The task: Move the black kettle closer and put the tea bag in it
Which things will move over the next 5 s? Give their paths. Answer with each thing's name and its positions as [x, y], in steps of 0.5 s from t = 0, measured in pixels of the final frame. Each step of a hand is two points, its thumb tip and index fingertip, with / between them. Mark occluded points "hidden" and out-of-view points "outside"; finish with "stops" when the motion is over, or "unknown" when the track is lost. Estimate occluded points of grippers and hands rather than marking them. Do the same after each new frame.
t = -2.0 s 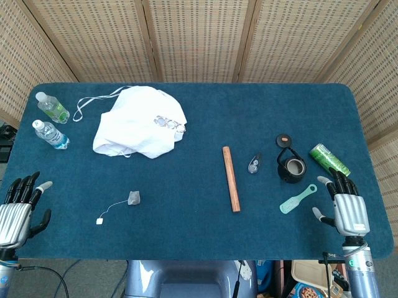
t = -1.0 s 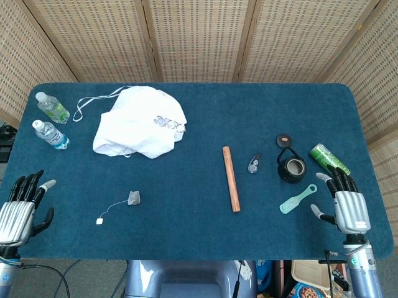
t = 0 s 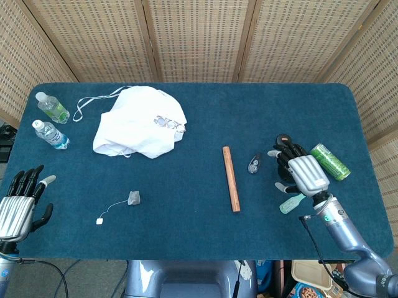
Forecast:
black kettle: [292, 168] [292, 168] [292, 168] [292, 168] [292, 168] [293, 170] [295, 173] [296, 176] [298, 178] stops
right robot hand: [276, 184]/[269, 153] [272, 180]/[262, 153] [276, 176]/[267, 153] [279, 174]/[271, 153] [282, 173]/[274, 155] [287, 171]/[281, 156] [290, 170]/[286, 159] [292, 173]/[289, 164] [298, 179]/[296, 169] [302, 181]/[301, 172] [304, 183]/[301, 175]

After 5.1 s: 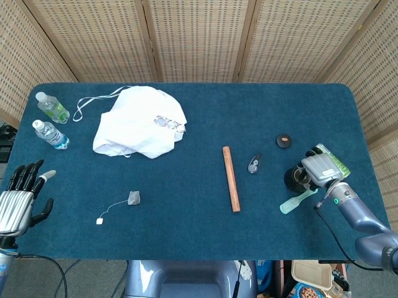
black kettle: [298, 178] [297, 180] [289, 185] [274, 180] [247, 182] [219, 187] [204, 192] [194, 197] [189, 198] [186, 198] [185, 197]
left robot hand: [51, 199]/[55, 172] [51, 200]/[55, 172] [49, 200]/[52, 173] [48, 200]/[51, 172] [46, 200]/[49, 172] [41, 201]/[43, 173] [35, 202]/[37, 175] [32, 204]/[34, 177] [31, 205]/[33, 178] stops
right robot hand: [304, 183]/[302, 176] [302, 184]/[300, 179] [299, 184]/[296, 178] [284, 179]/[280, 173] [258, 179]/[253, 173] [229, 183]/[224, 178] [211, 189]/[207, 184] [200, 192]/[196, 187] [193, 194]/[188, 189] [187, 196]/[182, 191] [183, 200]/[178, 194]

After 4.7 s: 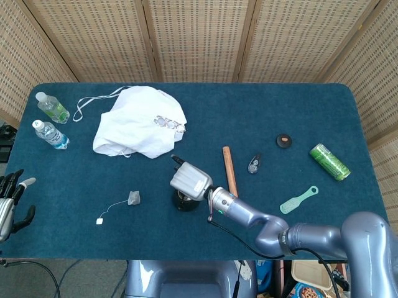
black kettle: [186, 197] [185, 196] [180, 203] stops
left robot hand: [33, 207]/[35, 179] [34, 207]/[35, 179] [34, 207]/[36, 180] [36, 207]/[38, 180] [38, 206]/[40, 179] [38, 206]/[40, 178] [42, 204]/[45, 177] [59, 199]/[69, 173] [85, 200]/[101, 178] [104, 214]/[123, 194] [102, 220]/[117, 202]
right robot hand: [185, 197]/[180, 192] [182, 201]/[176, 195] [181, 207]/[173, 199] [178, 209]/[169, 197] [176, 207]/[165, 194] [184, 203]/[167, 187] [203, 196]/[181, 175] [237, 182]/[222, 157] [265, 179]/[255, 152] [279, 182]/[272, 154] [283, 185]/[277, 157]

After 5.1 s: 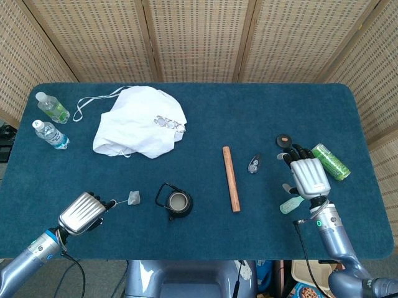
left robot hand: [101, 220]/[114, 203] [97, 223]/[106, 209] [94, 225]/[100, 214] [94, 225]/[99, 216] [95, 226]/[99, 216] [96, 226]/[100, 217] [97, 226]/[101, 217] [98, 225]/[101, 217] [100, 222]/[102, 217] [102, 219]/[103, 216] [100, 213]/[102, 210]
right robot hand: [284, 185]/[278, 157] [282, 186]/[277, 159] [282, 187]/[276, 160] [282, 188]/[277, 160] [283, 189]/[278, 161] [284, 190]/[279, 162] [285, 190]/[280, 163] [286, 191]/[281, 164] stops

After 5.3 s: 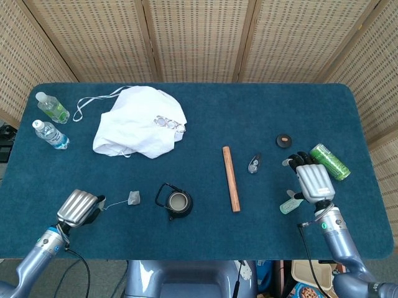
tea bag with string and tag: [132, 199] [134, 197] [127, 196] [131, 190] [149, 188] [166, 191] [162, 199] [168, 197] [173, 197] [185, 200] [184, 201]
left robot hand: [99, 210]/[101, 206] [99, 199]/[100, 196] [106, 187]/[107, 184] [118, 178]/[119, 175] [140, 174]/[141, 171] [158, 179]/[160, 176] [168, 184]/[170, 181] [175, 187]/[177, 185] [181, 189]/[183, 187] [184, 191]/[187, 189] [178, 194]/[181, 192]
right robot hand: [288, 191]/[283, 164] [288, 191]/[283, 163] [289, 190]/[284, 163] [289, 190]/[285, 162] [289, 190]/[286, 162] [291, 191]/[289, 163] [294, 192]/[292, 164] [296, 192]/[294, 164] [298, 192]/[296, 165] stops

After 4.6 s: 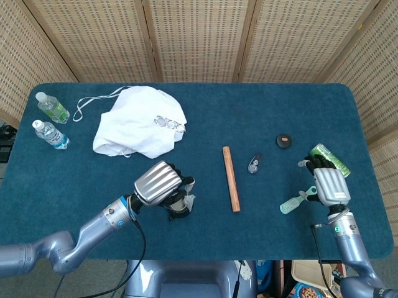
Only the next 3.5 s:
tea bag with string and tag: [189, 201] [182, 201] [179, 202] [178, 202] hidden [179, 202] stops
left robot hand: [185, 192]/[188, 189] [176, 195]/[178, 193] [171, 197]/[173, 194] [177, 199]/[179, 197] [188, 206]/[206, 189] [176, 202]/[200, 181] [119, 189]/[132, 160] [73, 196]/[77, 163]
right robot hand: [300, 192]/[298, 165] [299, 192]/[298, 165] [299, 193]/[297, 165] [299, 193]/[297, 165] [300, 193]/[298, 165] [299, 192]/[297, 164] [302, 190]/[302, 159] [311, 190]/[312, 158]

